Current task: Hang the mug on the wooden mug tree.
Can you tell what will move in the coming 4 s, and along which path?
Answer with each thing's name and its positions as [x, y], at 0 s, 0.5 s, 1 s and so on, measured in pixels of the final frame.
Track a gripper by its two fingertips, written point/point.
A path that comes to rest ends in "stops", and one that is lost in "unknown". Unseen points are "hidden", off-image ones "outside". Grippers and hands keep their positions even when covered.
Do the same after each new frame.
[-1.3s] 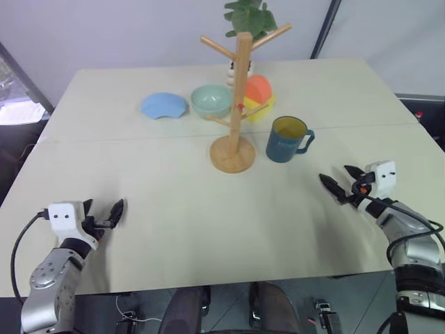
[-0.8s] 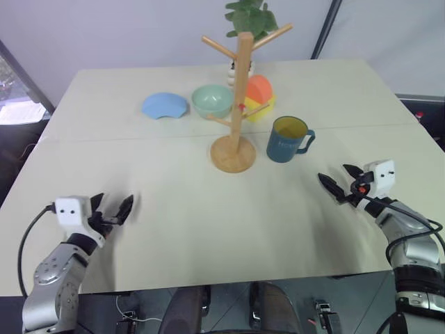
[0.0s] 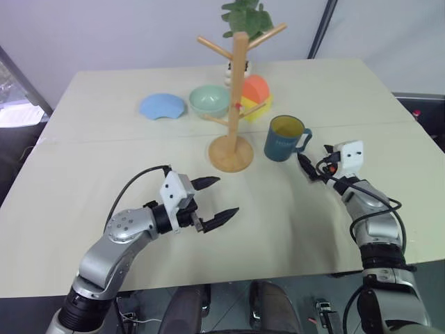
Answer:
teal mug with yellow interior: [287, 138] [287, 138] [285, 140] [274, 152] [251, 152] [230, 137] [222, 131] [218, 129] [225, 131]
left gripper: [220, 178]/[239, 207] [222, 177]/[242, 207] [219, 187]/[238, 216] [200, 178]/[221, 205] [179, 160]/[202, 183] [170, 151]/[194, 172] [169, 148]/[194, 170] stops
right gripper: [297, 153]/[324, 145] [296, 146]/[323, 140] [297, 144]/[308, 140] [288, 142]/[291, 139] [266, 131]/[269, 128] [247, 116]/[249, 111] [240, 117]/[243, 112] [237, 122]/[249, 99] [241, 113]/[261, 77]

